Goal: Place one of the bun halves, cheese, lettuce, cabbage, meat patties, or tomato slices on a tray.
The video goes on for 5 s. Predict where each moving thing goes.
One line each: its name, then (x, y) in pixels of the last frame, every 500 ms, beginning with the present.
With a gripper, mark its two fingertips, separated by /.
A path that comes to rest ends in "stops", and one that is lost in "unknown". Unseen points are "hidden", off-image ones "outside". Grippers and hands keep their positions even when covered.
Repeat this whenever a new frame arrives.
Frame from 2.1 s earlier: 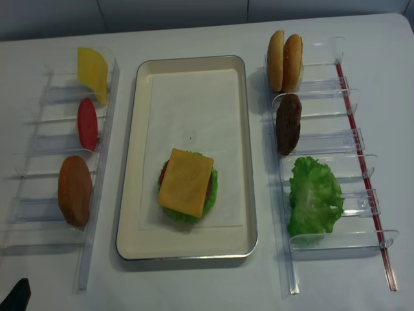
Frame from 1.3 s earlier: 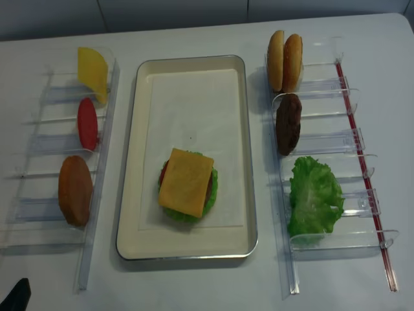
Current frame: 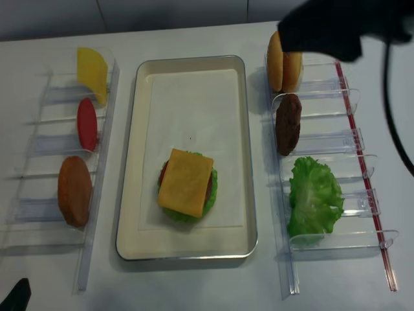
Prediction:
sesame top bun: (276, 61) (276, 61) (276, 61) (276, 61) (276, 61) (276, 61) (276, 61) (276, 52) (275, 30) (270, 16) (264, 6)
right gripper: (279, 31)/(283, 47) (270, 20)/(274, 25) (267, 28)/(280, 30) (264, 36)/(286, 36) (261, 45)/(291, 41) (264, 49)/(289, 46) (267, 53)/(287, 52) (268, 46)/(285, 45) (266, 23)/(284, 22) outside outside

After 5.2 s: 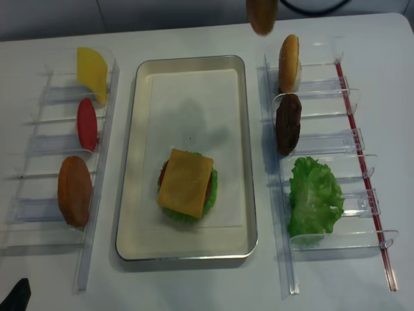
sesame top bun: (261, 1) (234, 80) (206, 111) (191, 128) (176, 159) (175, 171) (177, 167) (178, 165) (179, 169) (180, 175) (182, 176)
right gripper: outside (232, 67)/(251, 69) (209, 95)/(227, 101) (195, 112)/(213, 121) (180, 143)/(197, 149) (177, 155)/(195, 160) (178, 152)/(196, 157) (179, 150)/(197, 155) (180, 154)/(197, 160) (182, 159)/(198, 166) (193, 150)/(209, 158)

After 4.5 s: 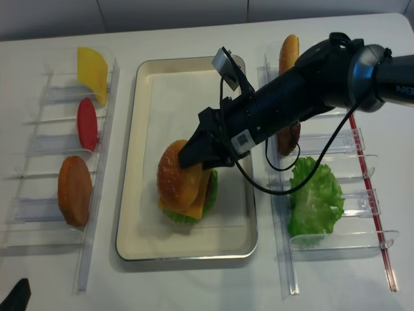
right gripper: (181, 159)/(198, 166) (193, 151)/(209, 158) (205, 142)/(220, 150) (216, 133)/(230, 142) (236, 92)/(243, 97) (287, 58)/(300, 56) outside outside outside outside outside

